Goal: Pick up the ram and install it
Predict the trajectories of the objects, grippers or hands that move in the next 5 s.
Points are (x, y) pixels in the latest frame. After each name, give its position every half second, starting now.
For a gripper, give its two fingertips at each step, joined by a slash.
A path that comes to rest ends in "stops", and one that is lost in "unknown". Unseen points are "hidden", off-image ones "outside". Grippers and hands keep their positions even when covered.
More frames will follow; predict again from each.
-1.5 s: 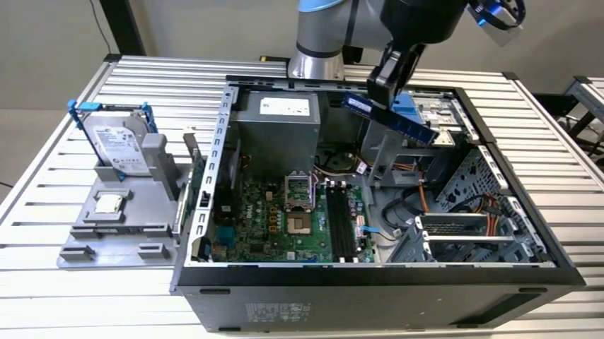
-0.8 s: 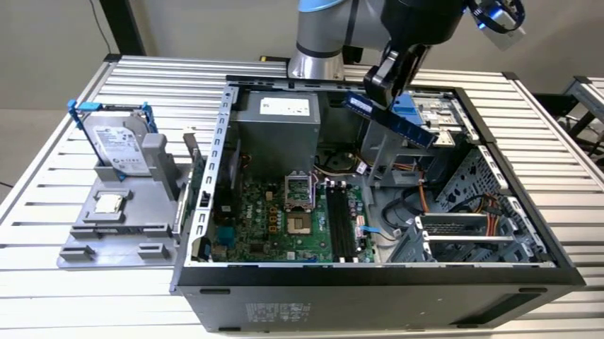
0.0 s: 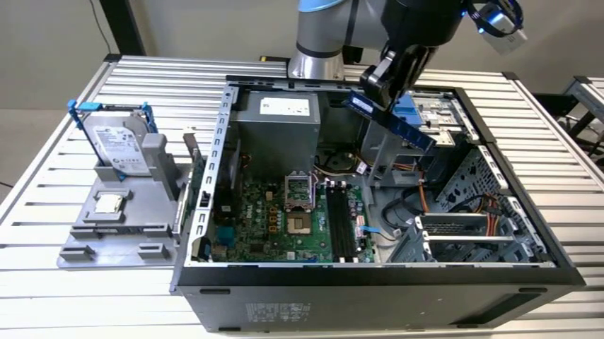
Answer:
blue RAM stick: (391, 121) (391, 123) (391, 125) (391, 127) (392, 128) (392, 130) (391, 132) (390, 134) (390, 136) (389, 138) (387, 140)
gripper: (380, 117)/(380, 117) (380, 118)/(380, 118) (381, 119)/(381, 119) (382, 120)/(382, 120) (382, 121)/(382, 121) (383, 121)/(383, 121) (383, 122)/(383, 122) (384, 123)/(384, 123) (384, 125)/(384, 125) (384, 125)/(384, 125) (382, 130)/(382, 130)

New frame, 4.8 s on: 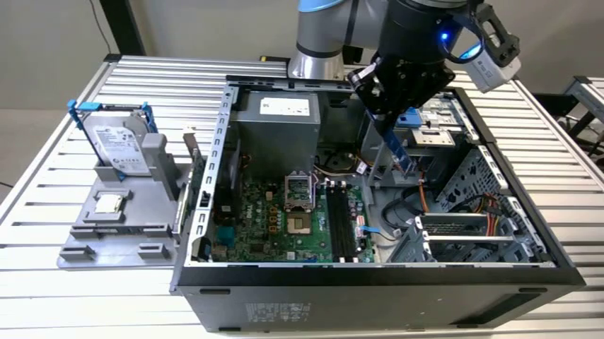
blue RAM stick: (388, 139) (386, 142) (384, 145) (382, 148) (380, 151) (377, 156) (373, 161) (369, 166) (365, 171) (362, 177) (360, 181)
gripper: (383, 128)/(383, 128) (381, 132)/(381, 132) (379, 134)/(379, 134) (377, 137)/(377, 137) (376, 141)/(376, 141) (374, 146)/(374, 146) (373, 150)/(373, 150) (370, 154)/(370, 154) (363, 159)/(363, 159) (359, 165)/(359, 165) (358, 171)/(358, 171)

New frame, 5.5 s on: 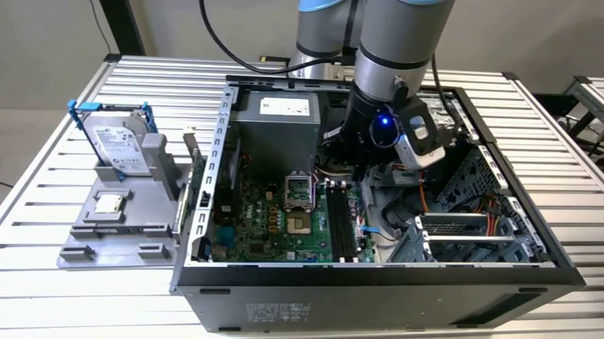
blue RAM stick: (359, 186) (358, 189) (357, 194) (356, 200) (354, 207) (353, 213) (352, 217) stops
gripper: (357, 176)/(357, 176) (357, 178)/(357, 178) (356, 183)/(356, 183) (356, 193)/(356, 193) (354, 197)/(354, 197) (353, 202)/(353, 202) (352, 206)/(352, 206) stops

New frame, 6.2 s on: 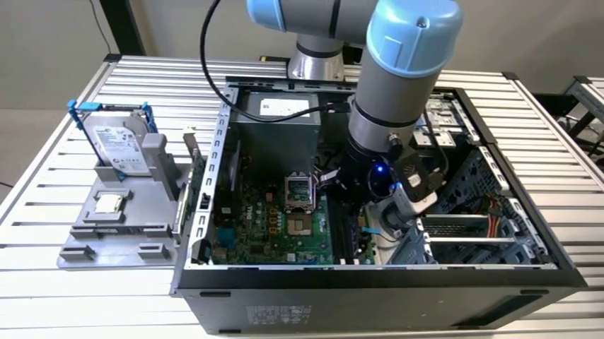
gripper: (352, 211)/(352, 211) (353, 212)/(353, 212) (352, 212)/(352, 212) (352, 213)/(352, 213) (377, 207)/(328, 209) (378, 205)/(328, 207) (382, 197)/(330, 198) (368, 197)/(344, 198) (355, 200)/(355, 200) stops

